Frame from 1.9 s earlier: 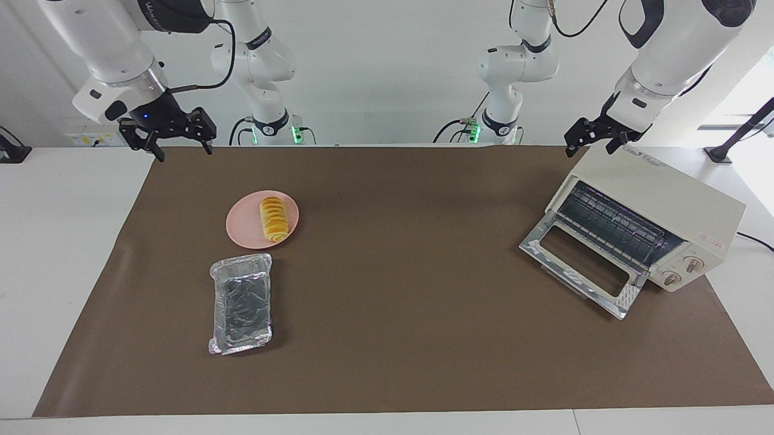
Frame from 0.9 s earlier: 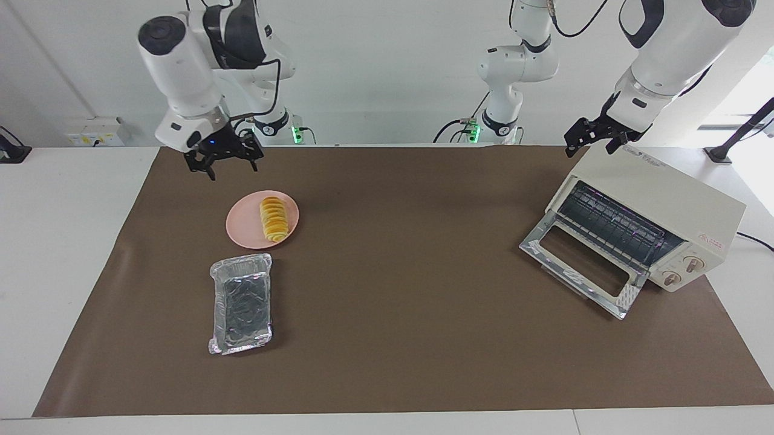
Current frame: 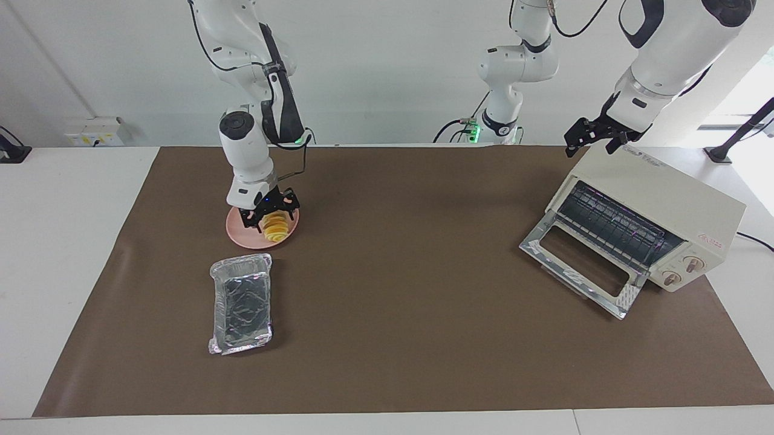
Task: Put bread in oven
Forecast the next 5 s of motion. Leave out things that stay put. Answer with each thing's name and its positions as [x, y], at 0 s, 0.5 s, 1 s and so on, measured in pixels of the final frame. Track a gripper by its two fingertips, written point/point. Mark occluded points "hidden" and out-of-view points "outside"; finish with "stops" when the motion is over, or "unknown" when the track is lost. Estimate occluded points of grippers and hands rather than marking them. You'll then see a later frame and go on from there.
yellow ridged bread: [275, 219] [273, 220] [254, 218] [242, 241] [242, 291] [240, 305] [239, 306] [239, 304] [238, 301] [277, 261] [360, 246]
aluminium foil tray: [242, 303] [242, 303] [242, 303] [242, 303] [242, 303] [240, 301] [239, 300] [239, 298] [239, 296] [281, 254] [365, 239]
robot's right gripper: [261, 230]/[290, 219] [268, 232]/[279, 228] [252, 223]/[256, 221] [234, 274]/[239, 272] [236, 318]/[241, 316] [216, 310]/[242, 301] [181, 318]/[220, 303] [202, 321]/[226, 311] [216, 310]/[217, 310] [263, 261]/[264, 261] [371, 244]/[372, 244]

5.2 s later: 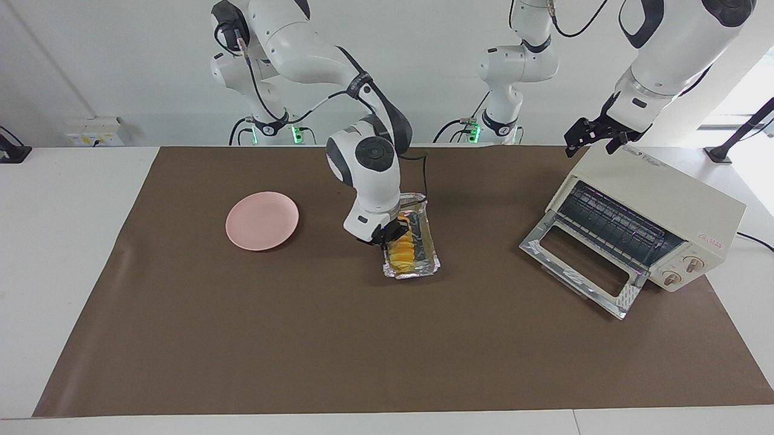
yellow ridged bread: [402, 243] [397, 244] [397, 244] [397, 244] [397, 244] [397, 244] [397, 244] [424, 247] [486, 255] [582, 255] [603, 245]
aluminium foil tray: [408, 237] [402, 238] [402, 238] [402, 238] [402, 238] [402, 238] [402, 238] [427, 241] [490, 248] [585, 250] [606, 238]
robot's left gripper: [571, 154]/[609, 150] [572, 155]/[609, 151] [570, 160]/[608, 156] [467, 198]/[505, 195] [375, 248]/[408, 241] [363, 253]/[393, 245] [370, 252]/[382, 249] [383, 250]/[383, 250] [450, 264]/[451, 264] [581, 271]/[582, 271] [593, 252]/[594, 251]
robot's right gripper: [384, 247]/[384, 247] [370, 242]/[386, 239] [296, 226]/[336, 221] [203, 216]/[247, 209] [166, 172]/[210, 167] [157, 164]/[201, 160] [155, 158]/[200, 154] stops

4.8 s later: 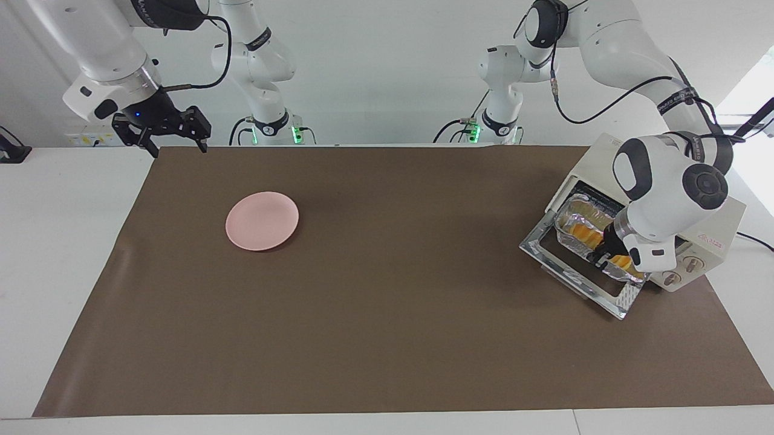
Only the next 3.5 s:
yellow ridged bread: [602, 248] [604, 238] [614, 232] stops
aluminium foil tray: [605, 242] [608, 230] [617, 225] stops
robot's left gripper: [593, 257]/[593, 256] [601, 247]/[601, 247] [606, 243]/[606, 242] [605, 256]/[618, 240] [612, 259]/[634, 236] [615, 185]/[651, 173] [606, 143]/[645, 139] [604, 147]/[644, 143]

